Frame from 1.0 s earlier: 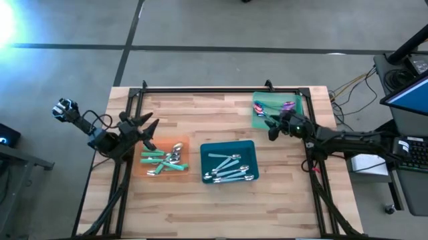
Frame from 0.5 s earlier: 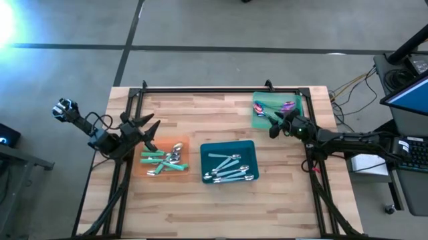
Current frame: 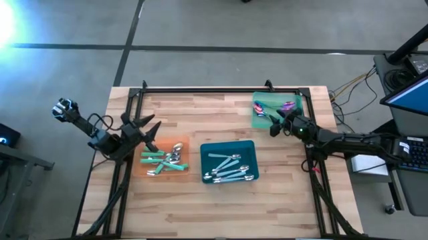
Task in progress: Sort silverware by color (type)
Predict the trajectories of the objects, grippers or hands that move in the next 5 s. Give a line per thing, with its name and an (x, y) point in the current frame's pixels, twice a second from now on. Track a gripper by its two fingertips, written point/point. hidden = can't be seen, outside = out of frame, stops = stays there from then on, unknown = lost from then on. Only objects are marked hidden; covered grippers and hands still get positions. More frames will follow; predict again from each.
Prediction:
robot's left gripper: (155, 116)/(161, 121) (157, 117)/(162, 123) (158, 118)/(163, 124) (159, 120)/(164, 126) (171, 136)/(173, 144) (181, 135)/(184, 142) (176, 131)/(178, 137) (169, 126)/(172, 132) (164, 125)/(167, 131) (156, 115)/(160, 119) (153, 113)/(158, 117)
robot's right gripper: (269, 114)/(275, 110) (276, 106)/(282, 102) (282, 102)/(287, 99) (288, 100)/(293, 96) (287, 101)/(292, 97) stops

